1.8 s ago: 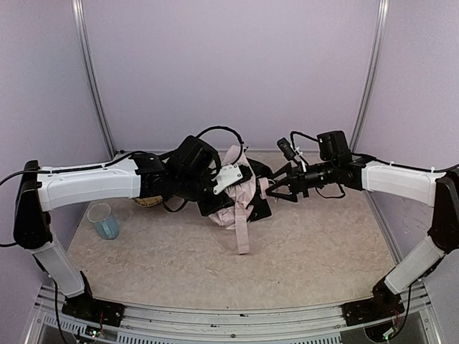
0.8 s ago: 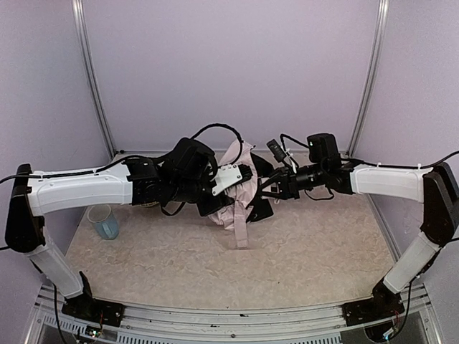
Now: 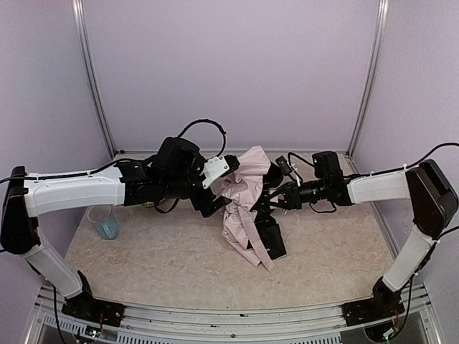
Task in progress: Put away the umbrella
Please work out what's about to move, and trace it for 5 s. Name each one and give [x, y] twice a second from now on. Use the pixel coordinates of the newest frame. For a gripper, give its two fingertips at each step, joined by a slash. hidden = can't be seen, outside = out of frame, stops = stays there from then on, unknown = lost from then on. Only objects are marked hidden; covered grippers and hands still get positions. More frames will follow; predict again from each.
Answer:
pink and black folding umbrella: [250, 204] [256, 170] [262, 136] [268, 112] [275, 116] [275, 144] [263, 199] [250, 225] [245, 236] stops
left gripper: [229, 201]/[227, 191] [243, 191]/[238, 180] [257, 181]/[250, 170] [265, 179]/[257, 167] [253, 191]/[249, 185] [235, 189]/[235, 187] [221, 170]/[221, 167] [230, 169]/[229, 166] [229, 161]/[226, 158] [245, 203]/[241, 200] [247, 226]/[246, 222]
right gripper: [266, 204]/[268, 196] [274, 172]/[275, 165] [281, 141]/[283, 134] [288, 120]/[290, 113] [298, 126]/[299, 118] [307, 152]/[306, 144] [302, 203]/[299, 194] [278, 233]/[275, 226] [267, 245]/[264, 238] [266, 243]/[263, 236] [264, 244]/[262, 237]

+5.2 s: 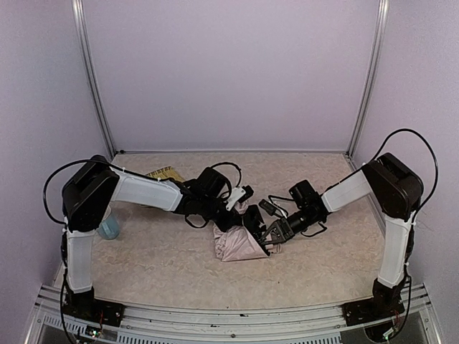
pink and black folding umbrella: [243, 235] [247, 232] [247, 232] [247, 232] [247, 230] [249, 231] [251, 236] [252, 240] stops
left gripper: [243, 224]/[243, 221] [248, 224]/[247, 220] [248, 224]/[247, 220] [245, 224]/[245, 220] [236, 214]/[236, 210] [222, 189]/[220, 183] [227, 221]/[222, 208] [244, 248]/[242, 234] stops
right gripper: [263, 244]/[261, 237] [267, 237]/[266, 231] [266, 234]/[263, 226] [246, 258]/[248, 245] [242, 250]/[243, 233] [243, 246]/[246, 231] [246, 247]/[251, 233] [247, 246]/[254, 234] [247, 246]/[254, 234] [250, 249]/[256, 235] [257, 253]/[261, 236]

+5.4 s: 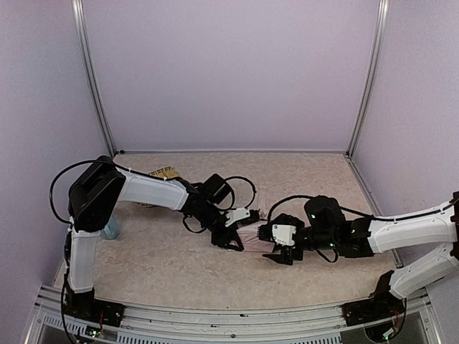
pink and black folding umbrella: [255, 236] [255, 236] [256, 236] [256, 236] [255, 244] [258, 244] [264, 240] [265, 238] [264, 237] [261, 237] [259, 238]
left gripper: [243, 249]/[245, 232] [242, 251]/[244, 232] [236, 245]/[235, 222] [229, 233]/[221, 206] [239, 250]/[238, 232] [245, 249]/[247, 237] [252, 244]/[252, 232] [253, 242]/[253, 230] [252, 243]/[253, 230] [245, 253]/[245, 229] [221, 202]/[209, 182]
right gripper: [263, 255]/[266, 236] [258, 251]/[261, 236] [256, 248]/[259, 233] [254, 244]/[259, 231] [254, 246]/[260, 234] [256, 245]/[262, 234] [269, 230]/[271, 219] [269, 248]/[273, 232] [266, 250]/[269, 235] [263, 247]/[266, 233] [260, 244]/[263, 231]

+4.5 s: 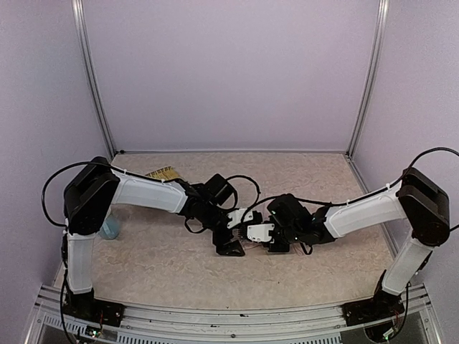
left gripper: [245, 254]/[244, 229] [219, 197]/[206, 178] [233, 226]/[223, 205] [240, 256]/[236, 230] [240, 257]/[237, 233] [241, 251]/[240, 235] [241, 251]/[240, 238] stops
right gripper: [263, 247]/[265, 233] [259, 243]/[263, 231] [261, 248]/[257, 237] [262, 250]/[257, 237] [260, 252]/[255, 240] [260, 252]/[253, 242] [262, 239]/[256, 232] [266, 215]/[261, 212] [269, 203]/[265, 200] [265, 213]/[261, 211] [260, 207]/[258, 205]

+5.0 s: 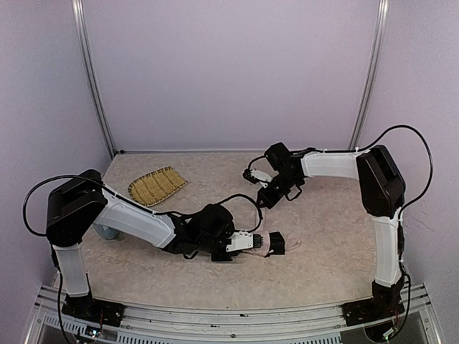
pink and black folding umbrella: [256, 243] [255, 236] [252, 219] [252, 224] [248, 224] [240, 222] [241, 224] [243, 225] stops
left gripper: [241, 254]/[240, 240] [241, 246]/[240, 233] [243, 231]/[238, 220] [242, 234]/[238, 223] [237, 234]/[233, 222] [226, 231]/[224, 220] [222, 233]/[225, 223] [229, 235]/[234, 225] [237, 229]/[235, 220] stops
right gripper: [260, 207]/[257, 205] [252, 193]/[250, 191] [250, 198]/[248, 195] [244, 230]/[243, 228] [244, 236]/[243, 233] [240, 239]/[239, 235] [240, 253]/[239, 247] [242, 257]/[240, 250] [238, 261]/[240, 250] [250, 231]/[252, 219] [250, 236]/[251, 220]

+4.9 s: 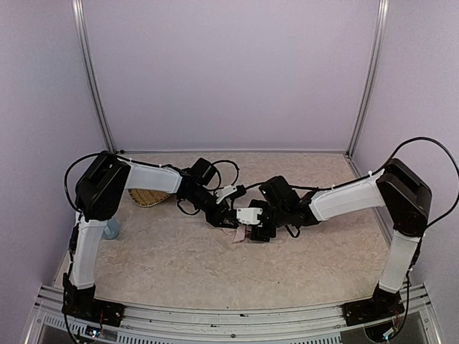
pink and black folding umbrella: [245, 222] [245, 222] [245, 222] [244, 222] [242, 184] [240, 152] [238, 145] [238, 144] [239, 143] [239, 149] [238, 171]
left gripper: [238, 227]/[235, 218] [237, 227]/[235, 218] [237, 228]/[235, 218] [228, 230]/[221, 211] [228, 191]/[220, 177] [229, 179]/[221, 168] [241, 168]/[231, 159] [243, 167]/[236, 160] [245, 171]/[237, 161] [243, 176]/[235, 166] [230, 187]/[228, 182]
right gripper: [250, 236]/[251, 220] [250, 234]/[252, 219] [248, 232]/[249, 218] [250, 231]/[251, 218] [248, 194]/[251, 182] [246, 166]/[252, 152] [245, 162]/[252, 148] [246, 163]/[252, 148] [247, 163]/[253, 148] [247, 167]/[253, 153] [242, 184]/[251, 170]

